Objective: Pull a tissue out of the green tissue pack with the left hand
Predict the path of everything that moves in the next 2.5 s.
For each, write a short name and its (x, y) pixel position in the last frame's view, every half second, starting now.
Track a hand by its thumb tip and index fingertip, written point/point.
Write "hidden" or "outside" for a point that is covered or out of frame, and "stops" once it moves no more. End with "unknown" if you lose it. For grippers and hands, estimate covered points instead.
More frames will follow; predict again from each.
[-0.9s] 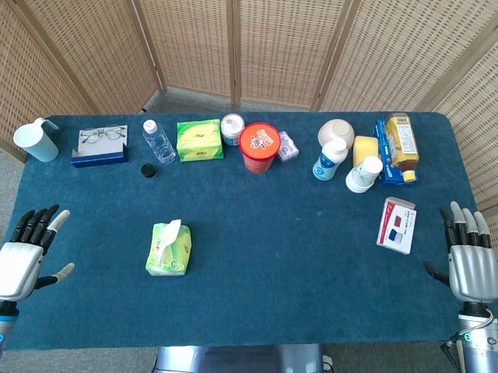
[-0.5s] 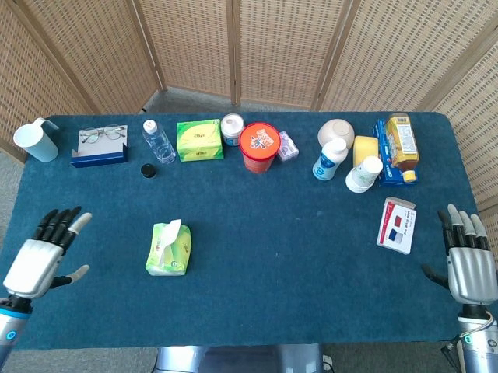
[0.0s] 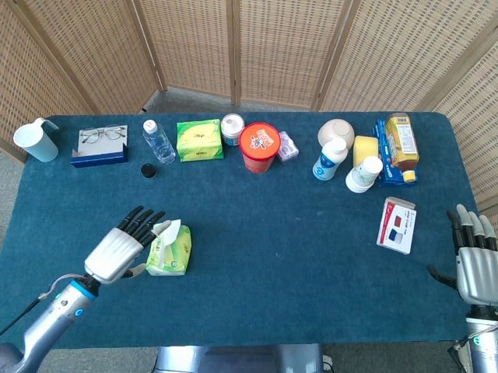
white tissue: (169, 235) (169, 235) (163, 235) (142, 226) (108, 229) (102, 260)
left robot hand: (146, 266)/(170, 222) (169, 256)/(192, 224) (164, 238)/(172, 225) (133, 219)/(133, 213) (93, 222)/(89, 216) (86, 249)/(83, 244)

